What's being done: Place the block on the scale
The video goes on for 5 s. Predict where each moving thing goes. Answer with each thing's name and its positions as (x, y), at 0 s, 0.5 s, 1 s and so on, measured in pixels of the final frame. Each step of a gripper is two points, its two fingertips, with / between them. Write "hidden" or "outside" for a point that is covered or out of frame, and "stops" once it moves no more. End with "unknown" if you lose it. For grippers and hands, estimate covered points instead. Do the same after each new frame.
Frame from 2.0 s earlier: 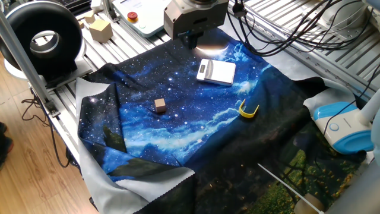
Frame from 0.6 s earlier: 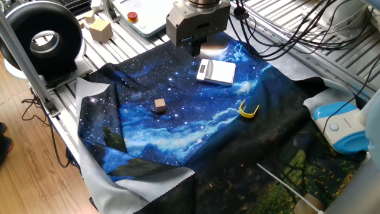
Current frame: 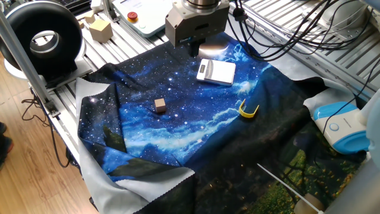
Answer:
gripper: (194, 55)/(196, 54) (190, 56)/(193, 56) (192, 55)/(194, 54) (197, 51)/(199, 50) (196, 51)/(199, 50) (197, 52)/(199, 51) (197, 52)/(199, 51) (185, 48)/(187, 47) (160, 54)/(162, 53) (141, 71)/(143, 70) (136, 88)/(138, 87)

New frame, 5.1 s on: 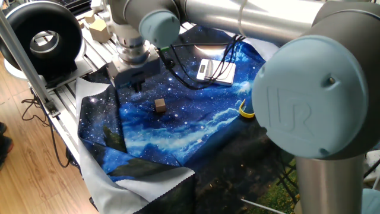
gripper: (137, 89)/(139, 89) (147, 91)/(149, 90) (152, 91)/(154, 90) (155, 90)/(157, 89) (157, 92)/(159, 91) (158, 93)/(160, 92) (162, 96)/(164, 95) (162, 98)/(164, 97) (154, 99)/(161, 97) (152, 100)/(165, 95) (152, 100)/(165, 96)

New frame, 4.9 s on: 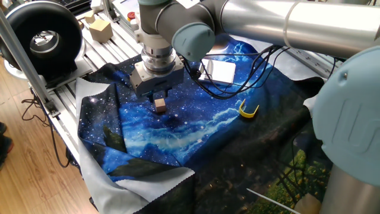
gripper: (153, 100)/(165, 96) (152, 101)/(165, 97) (153, 100)/(166, 97) (153, 100)/(166, 97) (151, 101)/(164, 97) (150, 105)/(164, 102) (153, 108)/(166, 104) (154, 109)/(167, 105) (157, 107)/(164, 106) (161, 106)/(163, 106) (163, 106)/(165, 106)

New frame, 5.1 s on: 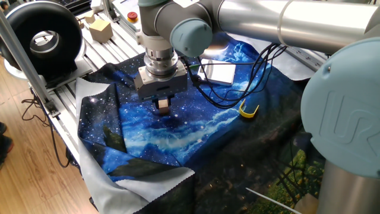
small wooden block: (163, 106) (162, 106) (162, 104) (160, 99) (156, 92) (154, 80) (169, 67) (185, 64) (189, 61) (194, 56) (198, 52)
gripper: (163, 106)/(165, 106) (161, 105)/(163, 104) (162, 103)/(164, 103) (159, 101)/(161, 100) (156, 92)/(158, 91) (155, 77)/(158, 76) (171, 64)/(173, 64) (185, 63)/(186, 62) (185, 64)/(187, 63) (186, 67)/(187, 66) (199, 51)/(201, 50)

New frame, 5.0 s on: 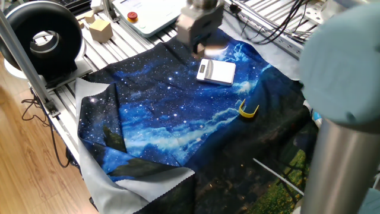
small wooden block: (198, 52) (205, 54) (213, 57) (216, 59) (215, 62) (215, 65) stops
gripper: (199, 51)/(200, 50) (217, 47)/(218, 46) (217, 55)/(218, 54) (214, 61)/(215, 60) (214, 64)/(215, 63) (215, 64)/(216, 63) stops

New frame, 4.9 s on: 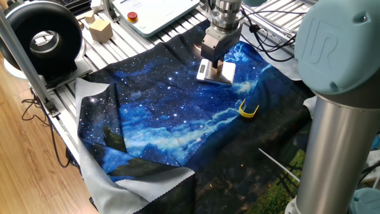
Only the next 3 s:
gripper: (215, 67)/(219, 64) (214, 69)/(221, 63) (214, 69)/(222, 64) (209, 70)/(223, 60) (211, 50)/(219, 44) (204, 31)/(214, 26) (209, 21)/(210, 20)

